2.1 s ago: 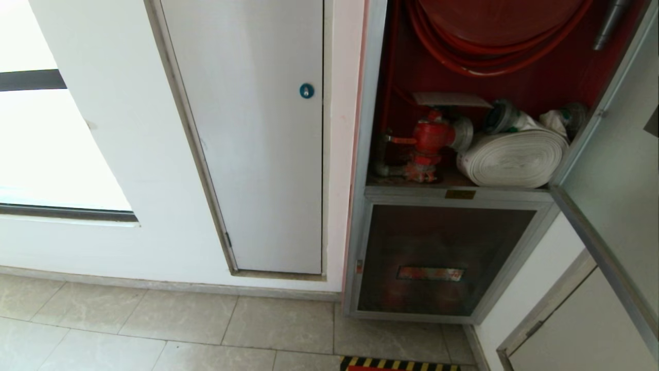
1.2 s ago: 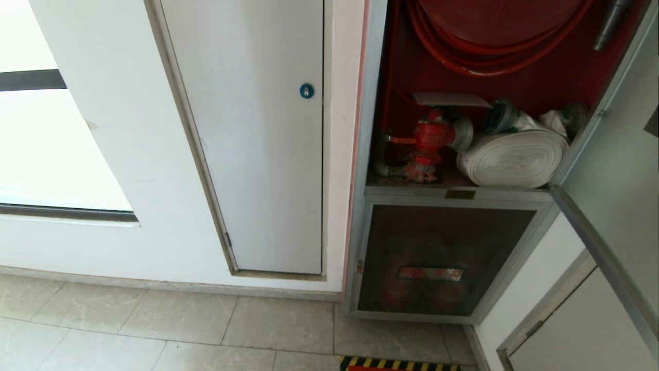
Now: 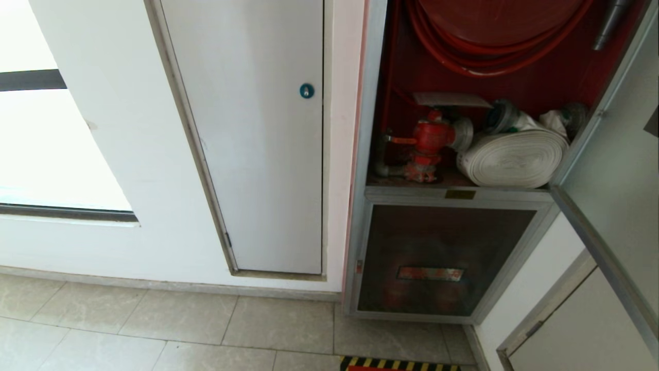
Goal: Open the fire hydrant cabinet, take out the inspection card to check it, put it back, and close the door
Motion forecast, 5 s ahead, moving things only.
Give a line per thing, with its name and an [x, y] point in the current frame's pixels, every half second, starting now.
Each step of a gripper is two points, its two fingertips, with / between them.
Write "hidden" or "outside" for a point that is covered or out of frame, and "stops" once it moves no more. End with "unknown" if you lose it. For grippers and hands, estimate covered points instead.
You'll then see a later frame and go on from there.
laminated inspection card: [452, 100] [452, 100] [452, 100] [456, 102] [468, 110] [484, 119] [507, 133] [530, 147] [541, 154] stops

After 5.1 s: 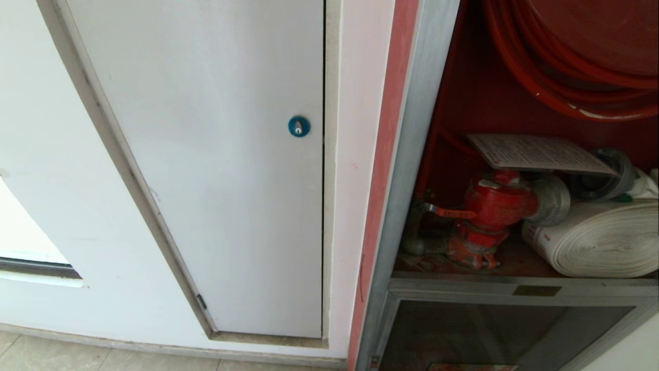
black robot gripper: outside outside outside outside outside outside outside outside [649, 218]/[650, 222] [621, 210]/[622, 213] [591, 204]/[593, 207]

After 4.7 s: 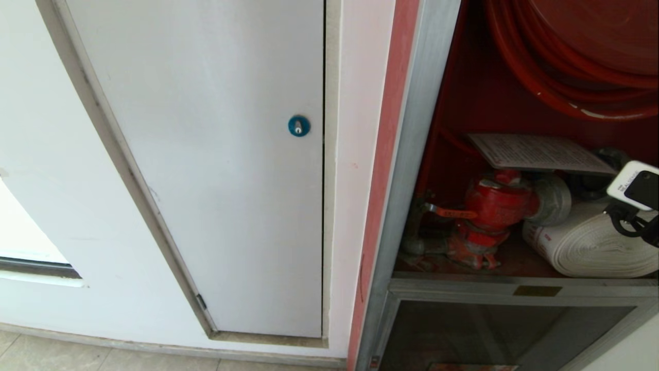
laminated inspection card: [541, 154] [541, 154] [541, 154] [541, 154] [541, 154] [540, 153] [539, 150] [545, 148] [556, 143] [579, 137] [607, 128]
black robot gripper: [603, 209]/[604, 212] [581, 199]/[582, 202] [572, 194]/[573, 198] [567, 190]/[568, 195] [583, 148]/[566, 191] [592, 121]/[566, 184] [583, 135]/[570, 173] [579, 154]/[578, 158] [595, 152]/[594, 156] [626, 153]/[626, 157] outside

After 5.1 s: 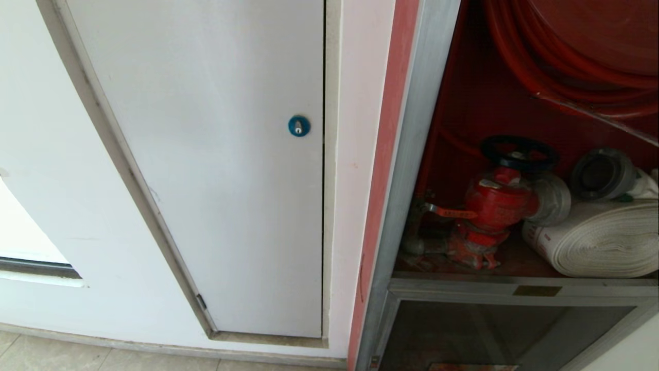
laminated inspection card: [615, 125] [647, 115] [658, 134] [658, 172] [638, 204] [626, 221] [616, 226] [597, 198] [539, 150] [478, 120] [435, 114]
black robot gripper: outside outside outside outside [623, 274]/[625, 272] [617, 310]/[619, 307] [615, 334]/[617, 331] [596, 319]/[599, 316] [534, 275]/[537, 273] [468, 240]/[471, 239] [429, 230]/[432, 229]

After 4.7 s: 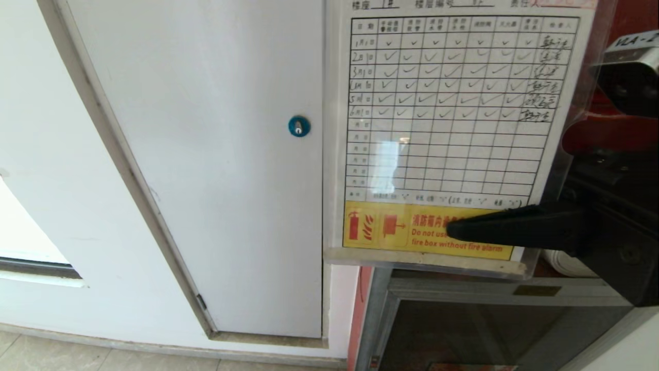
laminated inspection card: [457, 111] [424, 116] [392, 120] [364, 132] [355, 181] [360, 183] [393, 138] [444, 91] [487, 82] [521, 102] [552, 120]
black robot gripper: [445, 229]/[448, 228] [421, 231]/[424, 230] [397, 232]/[400, 231] [378, 241]/[381, 240] [373, 275]/[376, 273] [374, 278]/[377, 276] [394, 250]/[397, 249] [427, 219]/[430, 218] [463, 203]/[466, 202] [500, 202]/[503, 203] [535, 200]/[537, 202]

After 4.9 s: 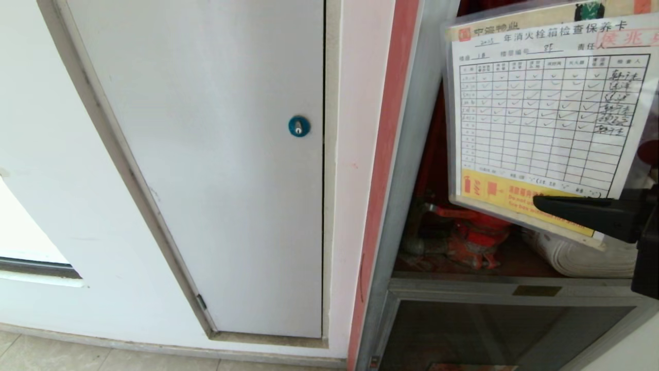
laminated inspection card: [551, 118] [561, 127] [569, 129] [575, 121] [573, 110] [562, 125] [549, 135] [536, 143] [534, 141] [534, 140] [533, 147]
black robot gripper: [532, 201]/[534, 203] [556, 196]/[558, 199] [585, 185]/[585, 188] [618, 165]/[618, 169] [621, 134]/[621, 138] [603, 139]/[602, 144] [581, 142]/[580, 146] [565, 148]/[564, 152] [561, 145]/[560, 149] [561, 142]/[560, 147] [577, 130]/[555, 162]

